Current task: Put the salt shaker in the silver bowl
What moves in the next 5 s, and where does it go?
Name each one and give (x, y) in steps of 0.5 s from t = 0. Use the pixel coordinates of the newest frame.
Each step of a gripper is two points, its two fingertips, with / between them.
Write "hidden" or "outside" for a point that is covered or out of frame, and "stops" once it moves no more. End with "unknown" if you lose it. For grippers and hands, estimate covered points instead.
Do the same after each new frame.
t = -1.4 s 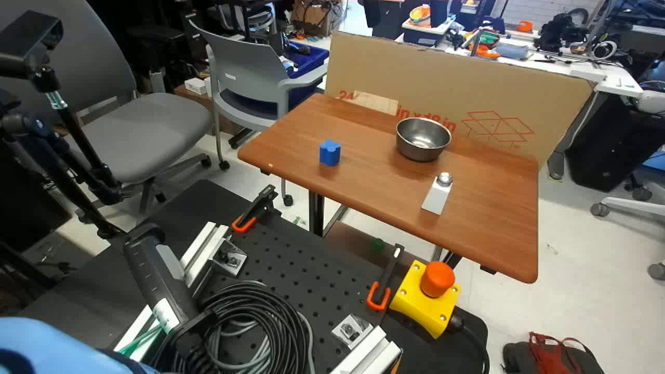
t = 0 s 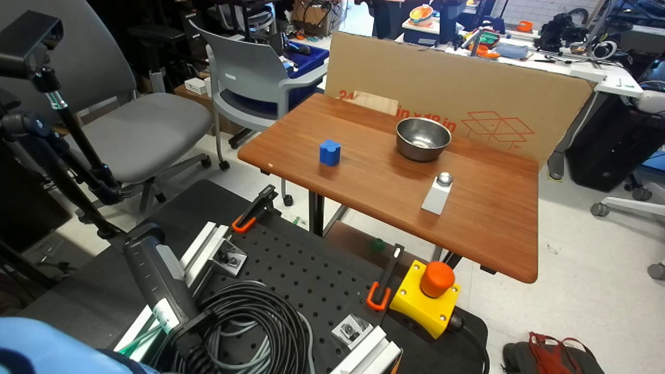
white salt shaker: (437, 194) (437, 194) (438, 195) (441, 195) (443, 196) (440, 169) (435, 149) (430, 138) (425, 126) (424, 130) (423, 136)
gripper: (446, 40)/(388, 37) (473, 110)/(416, 97) (475, 157)/(421, 144) (469, 185)/(417, 174) (458, 197)/(429, 191) (452, 183)/(434, 178) (443, 112)/(427, 108) (436, 98)/(421, 94) (432, 124)/(418, 120) (429, 138)/(413, 134) (443, 120)/(404, 112)

